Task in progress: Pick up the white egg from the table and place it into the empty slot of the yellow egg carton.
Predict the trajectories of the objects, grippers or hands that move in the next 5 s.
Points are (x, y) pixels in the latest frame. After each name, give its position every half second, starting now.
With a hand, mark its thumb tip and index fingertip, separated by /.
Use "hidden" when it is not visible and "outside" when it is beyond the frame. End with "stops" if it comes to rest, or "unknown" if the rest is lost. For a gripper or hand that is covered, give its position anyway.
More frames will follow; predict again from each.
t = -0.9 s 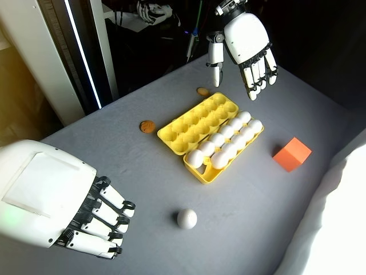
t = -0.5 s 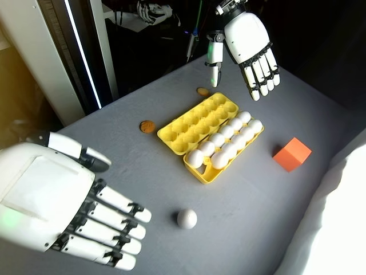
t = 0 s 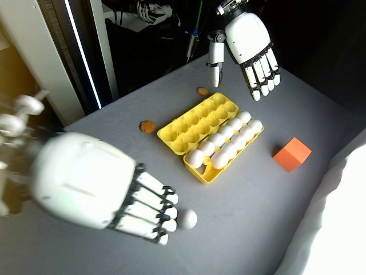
left robot hand: (129, 182)/(174, 201) (170, 190)/(213, 201) (170, 205)/(204, 216) (173, 214)/(200, 224) (178, 214)/(200, 219) (179, 215)/(197, 215) (179, 216)/(195, 215) (179, 216)/(195, 215) (179, 217)/(195, 214) (197, 201)/(214, 199) (208, 167)/(225, 165)

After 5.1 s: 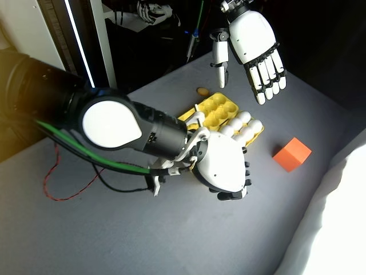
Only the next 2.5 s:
left robot hand: (210, 160)/(227, 157) (208, 160)/(224, 156) (203, 165)/(219, 162) (200, 167)/(219, 165) (198, 167)/(222, 166) (176, 182)/(206, 184)

